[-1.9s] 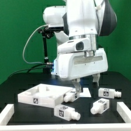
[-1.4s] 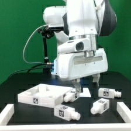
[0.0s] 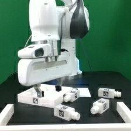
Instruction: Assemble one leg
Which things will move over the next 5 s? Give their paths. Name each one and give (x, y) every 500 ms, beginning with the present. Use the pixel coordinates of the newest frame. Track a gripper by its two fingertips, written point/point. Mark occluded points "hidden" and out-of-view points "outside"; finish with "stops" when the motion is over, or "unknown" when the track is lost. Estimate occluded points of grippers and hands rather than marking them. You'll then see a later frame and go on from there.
white table leg: (67, 113) (67, 113) (66, 113) (41, 113) (34, 113) (35, 113) stops
gripper: (41, 96)/(56, 91) (57, 117)/(72, 111) (61, 117)/(69, 113) (35, 116)/(42, 114) (29, 116)/(36, 113) (41, 105)/(57, 100) (76, 101)/(98, 97) (76, 101)/(98, 98) (87, 98)/(109, 97) (88, 102)/(109, 101) (92, 107)/(112, 107)

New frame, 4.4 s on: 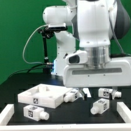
white table leg: (101, 106) (101, 106) (101, 106) (98, 100) (95, 88) (94, 85) (89, 91) (88, 94) stops
white table leg: (72, 96) (72, 96) (72, 96) (72, 96) (72, 96) (72, 96) (72, 96) (72, 96) (70, 96) (69, 96) (69, 96)
gripper: (88, 100)/(109, 100) (92, 107)/(112, 107) (91, 107)/(110, 108) (96, 108)/(105, 108) (93, 84)/(100, 84) (91, 86)/(99, 86) (85, 94)/(92, 94) (84, 95)/(93, 95) (69, 77)/(86, 76) (66, 77)/(83, 76) (38, 77)/(54, 77)

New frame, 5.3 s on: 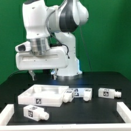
white square tabletop: (44, 96) (44, 96) (44, 96) (42, 96) (42, 91) (51, 81) (70, 94) (74, 97) (89, 107) (96, 113) (99, 115)
gripper: (36, 80)/(52, 79) (25, 85)/(40, 86) (17, 91)/(31, 93) (20, 92)/(29, 93) (22, 88)/(23, 88) (30, 76)/(31, 76) (48, 92)/(49, 92) (48, 92)/(49, 92) (61, 103)/(63, 103) (69, 113)/(71, 113) (69, 113)/(71, 113)

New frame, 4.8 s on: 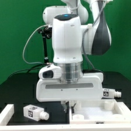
gripper: (69, 113)/(71, 113) (69, 113)/(71, 113) (70, 115)/(72, 115) (64, 115)/(76, 115) (54, 95)/(75, 94) (48, 96)/(68, 95) (40, 97)/(60, 95) (53, 90)/(72, 89) (52, 91)/(72, 89) (55, 89)/(73, 89) (55, 94)/(71, 95)

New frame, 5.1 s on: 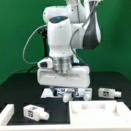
white table leg: (69, 96) (66, 96) (64, 95) (63, 95) (62, 95) (61, 94) (65, 95) (68, 95) (65, 96) stops
gripper: (56, 95)/(72, 97) (60, 97)/(70, 98) (61, 97)/(68, 98) (54, 95)/(60, 96) (54, 94)/(60, 96) (58, 94)/(60, 97) (63, 94)/(61, 97) (68, 94)/(63, 96) (66, 94)/(60, 97) (68, 94)/(59, 98) (71, 88)/(57, 94)

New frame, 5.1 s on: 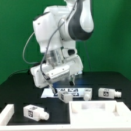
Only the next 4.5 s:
gripper: (71, 85)/(57, 92) (70, 84)/(62, 91) (68, 84)/(67, 90) (63, 85)/(71, 88) (61, 87)/(75, 87) (60, 90)/(77, 87) (60, 92)/(76, 88) (58, 93)/(74, 91) (57, 91)/(73, 90) (56, 95)/(72, 94)

